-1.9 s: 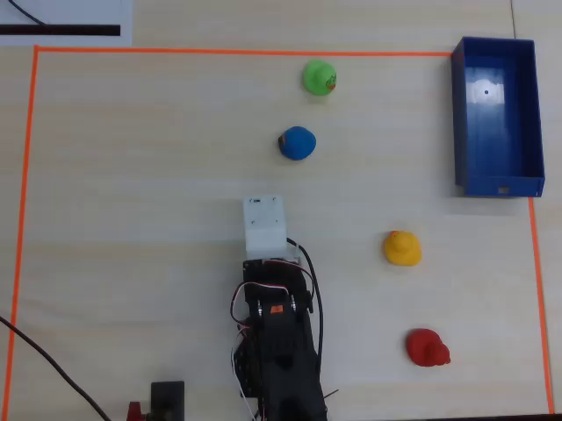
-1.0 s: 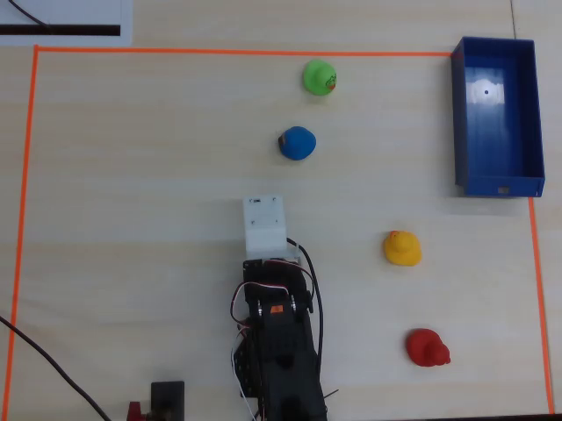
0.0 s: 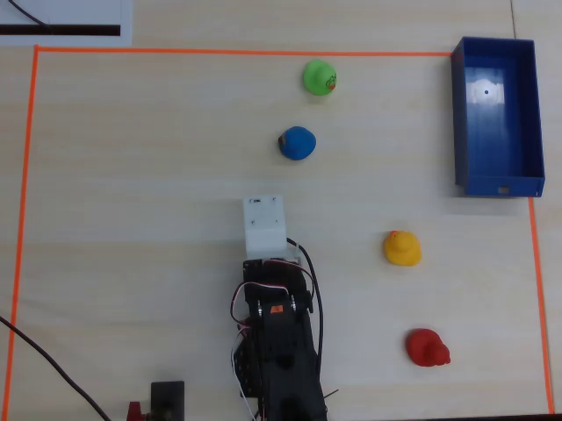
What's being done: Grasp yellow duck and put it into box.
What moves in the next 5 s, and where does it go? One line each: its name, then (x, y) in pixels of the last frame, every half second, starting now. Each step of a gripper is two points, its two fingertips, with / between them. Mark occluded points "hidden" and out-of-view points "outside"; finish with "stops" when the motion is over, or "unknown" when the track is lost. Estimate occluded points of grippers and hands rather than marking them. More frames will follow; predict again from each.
gripper: (269, 262)/(266, 262) (269, 262)/(266, 262) (269, 262)/(266, 262) (269, 258)/(269, 258) (326, 177)/(314, 170) (434, 233)/(423, 207) (408, 259)/(385, 225) (415, 265)/(392, 230) (425, 257)/(400, 224) (413, 264)/(387, 232) (410, 266)/(386, 232)

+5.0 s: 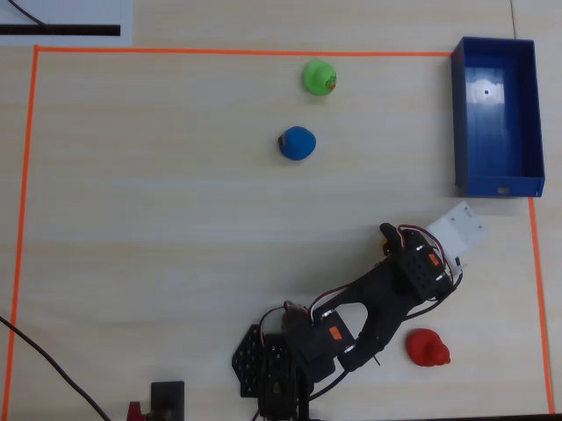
yellow rubber duck: (400, 249) hidden hidden (474, 153) (500, 112) (513, 112) (520, 125) (495, 133) (488, 135) stops
gripper: (410, 266)/(386, 232) (418, 261)/(406, 241) (427, 264)/(423, 256) (464, 186)/(464, 176) (508, 109)/(507, 100) (537, 131)/(536, 123) (528, 140)/(526, 114) (518, 138)/(517, 96) (512, 102)/(512, 54) (332, 123)/(316, 108) (267, 247)/(267, 247)

